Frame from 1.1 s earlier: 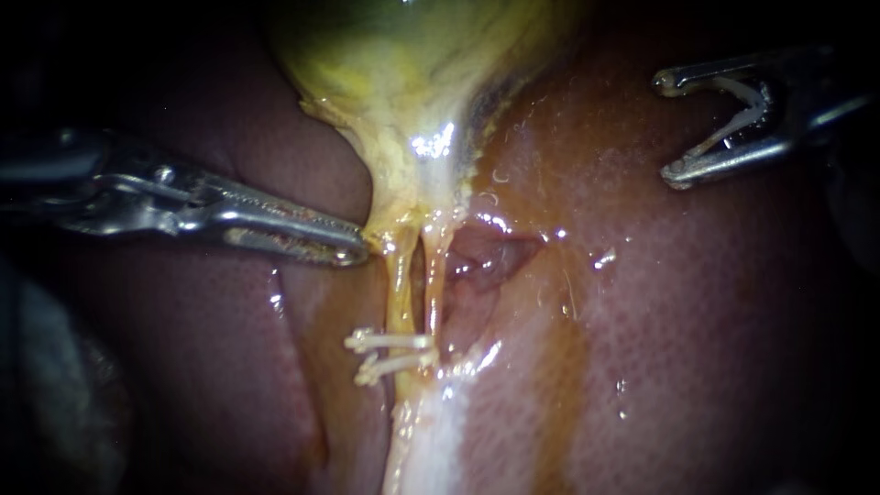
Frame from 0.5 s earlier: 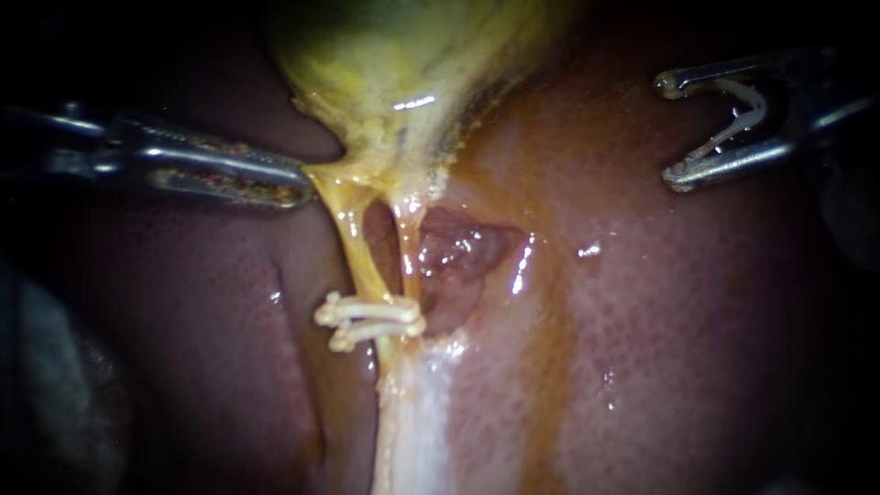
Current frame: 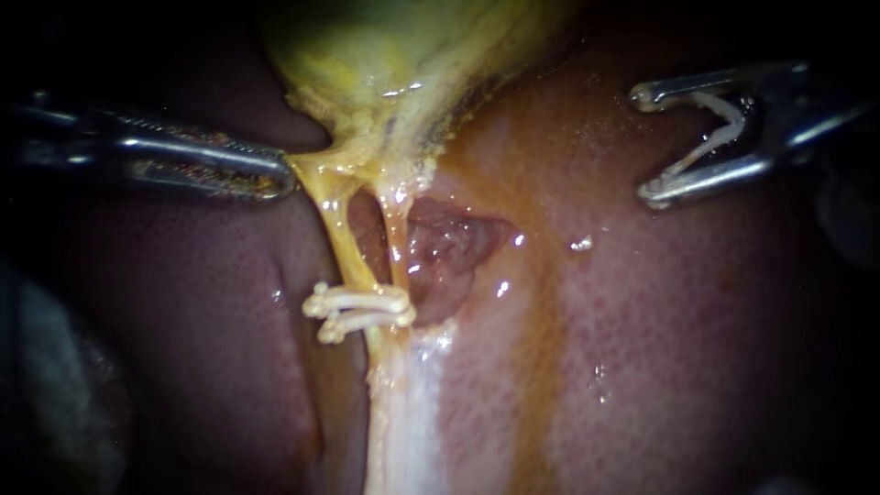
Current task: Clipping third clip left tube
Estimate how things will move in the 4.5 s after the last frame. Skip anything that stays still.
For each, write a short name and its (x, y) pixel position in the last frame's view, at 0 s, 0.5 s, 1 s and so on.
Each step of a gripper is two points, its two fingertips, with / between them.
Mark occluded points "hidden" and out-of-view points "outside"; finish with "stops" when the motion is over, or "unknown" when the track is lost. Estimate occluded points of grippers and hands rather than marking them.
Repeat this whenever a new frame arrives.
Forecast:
white surgical clip: (694, 138) (568, 246) (466, 254) (422, 264) (411, 264) (351, 263) (337, 231) (342, 197) stops
white surgical clip: (356, 300) (357, 301) (357, 301) (357, 302) (356, 304) (356, 302) (360, 298) (354, 267) stops
white surgical clip: (364, 320) (364, 322) (364, 322) (364, 323) (364, 325) (364, 323) (369, 320) (361, 290) stops
yellow cystic duct: (352, 261) (352, 263) (352, 263) (352, 264) (352, 265) (352, 265) (356, 261) (354, 239) stops
thin pink cystic artery: (399, 257) (400, 258) (400, 258) (401, 260) (401, 261) (401, 260) (403, 256) (403, 234) stops
right gripper: (635, 96)/(642, 195) (510, 205)/(509, 307) (414, 220)/(404, 316) (377, 231)/(349, 323) (375, 231)/(337, 323) (304, 241)/(291, 309) (285, 208)/(272, 276) (283, 179)/(271, 236) (272, 188)/(269, 214) (276, 197)/(276, 216)

